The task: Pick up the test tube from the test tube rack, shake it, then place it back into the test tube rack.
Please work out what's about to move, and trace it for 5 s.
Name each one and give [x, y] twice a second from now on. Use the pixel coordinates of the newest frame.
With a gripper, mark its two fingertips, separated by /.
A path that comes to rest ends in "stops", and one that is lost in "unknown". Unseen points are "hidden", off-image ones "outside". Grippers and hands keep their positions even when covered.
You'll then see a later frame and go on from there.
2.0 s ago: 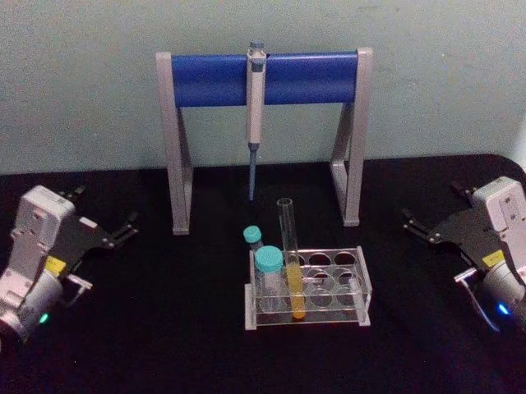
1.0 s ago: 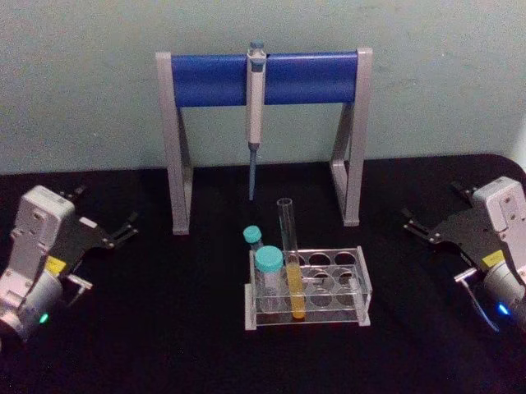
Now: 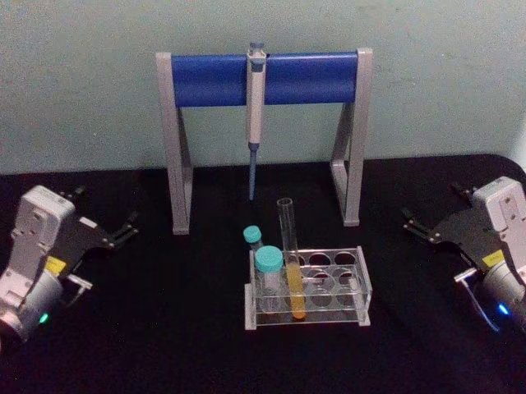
robot's right gripper: [408, 210]/[455, 184] [408, 210]/[455, 184] [402, 218]/[448, 191] [360, 230]/[402, 201] [312, 252]/[346, 218] [287, 251]/[318, 216] [279, 242]/[310, 209] [275, 243]/[304, 209] [275, 243]/[305, 209] [280, 235]/[298, 214] [288, 229]/[295, 221]

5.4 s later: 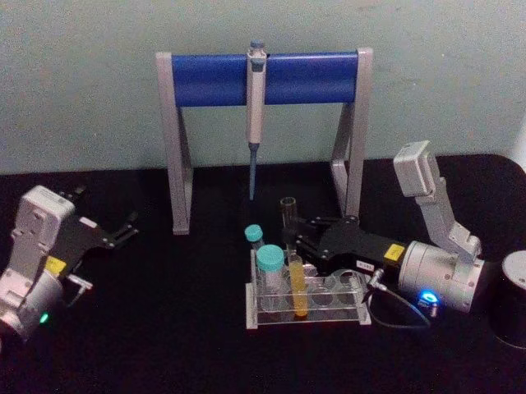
glass test tube with yellow liquid: [294, 257] [297, 253] [300, 248] [304, 242] [310, 206] [315, 188] [330, 193] [323, 214] [306, 187] [327, 178] [344, 191]
robot's right gripper: [288, 229]/[295, 221] [288, 230]/[295, 221] [295, 230]/[302, 222] [303, 218]/[311, 209] [311, 179]/[320, 169] [314, 163]/[323, 155] [333, 165]/[342, 156] [322, 187]/[331, 178] [307, 162]/[316, 153] [326, 154]/[335, 145] [350, 166]/[359, 158]

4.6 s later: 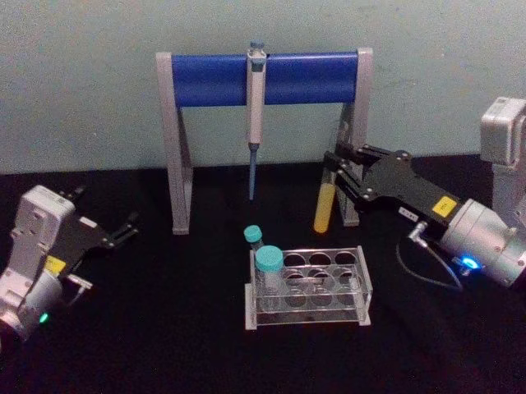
glass test tube with yellow liquid: [331, 176] [347, 195] [310, 190] [323, 173] [343, 180] [322, 209] [310, 175] [320, 171] [325, 172] [322, 181] [319, 192]
robot's right gripper: [333, 153]/[342, 144] [346, 173]/[355, 164] [312, 164]/[321, 155] [324, 148]/[334, 140] [344, 159]/[354, 151] [323, 183]/[331, 174] [313, 151]/[322, 142] [327, 145]/[336, 137] [326, 146]/[335, 138] [325, 150]/[335, 141] [321, 170]/[330, 161]

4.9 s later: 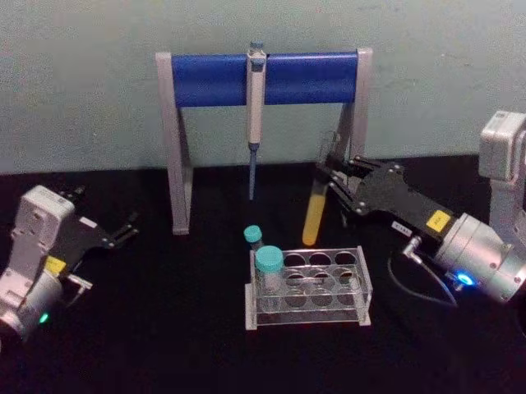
glass test tube with yellow liquid: [321, 188] [313, 210] [310, 221] [309, 229] [304, 238] [301, 248] [300, 256] [299, 260] [299, 262] [298, 260] [294, 258]
robot's right gripper: [322, 165]/[331, 157] [316, 186]/[324, 177] [312, 197]/[319, 188] [309, 205]/[317, 196] [304, 215]/[311, 206] [300, 224]/[307, 215] [298, 233]/[306, 224] [298, 238]/[305, 229] [297, 238]/[305, 230] [294, 241]/[305, 229] [286, 250]/[312, 220]

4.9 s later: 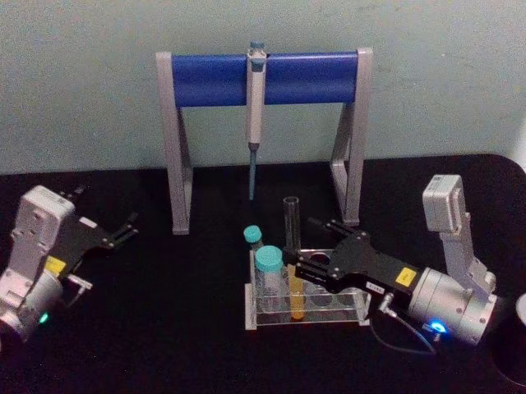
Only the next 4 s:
robot's right gripper: [287, 248]/[310, 221] [284, 253]/[315, 217] [293, 218]/[328, 180] [361, 165]/[413, 138] [380, 205]/[433, 187] [382, 239]/[432, 223] [381, 246]/[430, 232] stops

